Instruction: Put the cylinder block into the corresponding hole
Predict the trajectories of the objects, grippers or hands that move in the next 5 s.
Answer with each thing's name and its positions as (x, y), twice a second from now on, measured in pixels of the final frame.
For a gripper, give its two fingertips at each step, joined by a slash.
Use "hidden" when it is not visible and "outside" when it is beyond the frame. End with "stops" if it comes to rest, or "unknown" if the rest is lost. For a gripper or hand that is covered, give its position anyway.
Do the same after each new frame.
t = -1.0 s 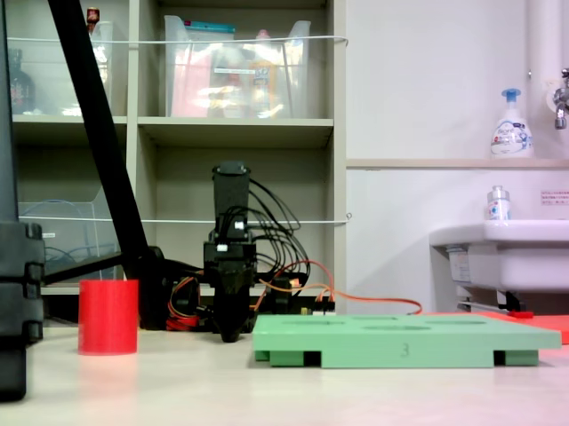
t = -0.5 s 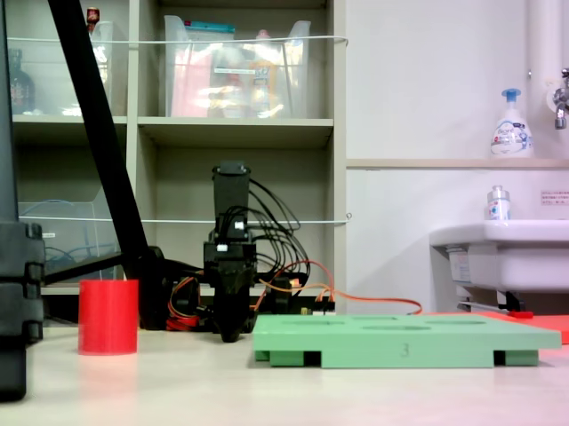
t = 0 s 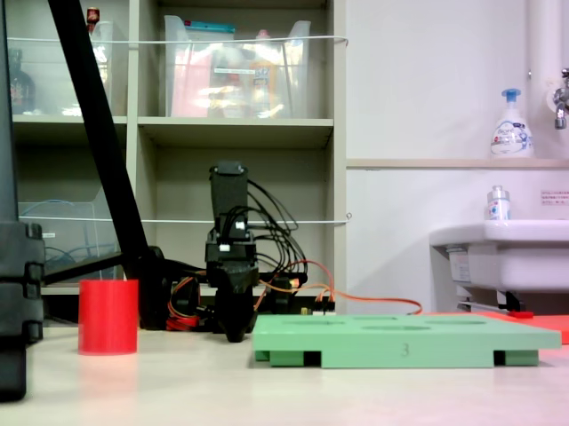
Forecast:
red cylinder block: (108, 317) (108, 317) (108, 317) (108, 317) (110, 317) (112, 317) (114, 318) (113, 320) (113, 320) (123, 318) (198, 232)
black robot gripper: (232, 340)/(239, 340) (167, 235)/(174, 236) (157, 256)/(175, 262) (146, 276)/(176, 287) (132, 284)/(167, 297) (116, 283)/(152, 296) (104, 282)/(142, 295) (105, 282)/(146, 295) (94, 287)/(131, 298) (88, 297)/(139, 297) (159, 220)/(225, 213)

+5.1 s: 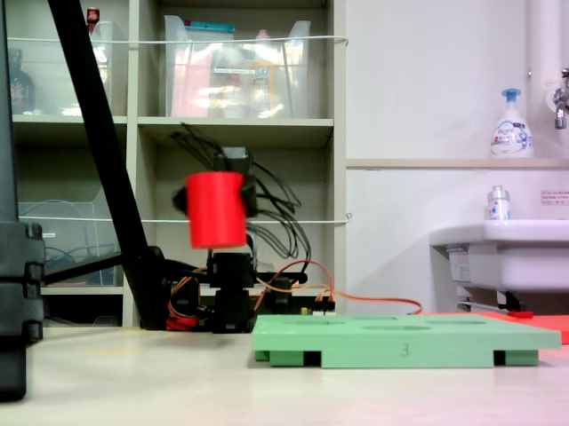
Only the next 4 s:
red cylinder block: (216, 210) (377, 201) (437, 260) (458, 285) (458, 287) (457, 296) (455, 310) (454, 316) (454, 316)
black robot gripper: (177, 201)/(245, 192) (357, 185)/(410, 188) (425, 244)/(470, 247) (450, 269)/(492, 272) (449, 271)/(492, 274) (443, 276)/(487, 276) (433, 283)/(475, 279) (403, 193)/(418, 202) (250, 207)/(268, 228)

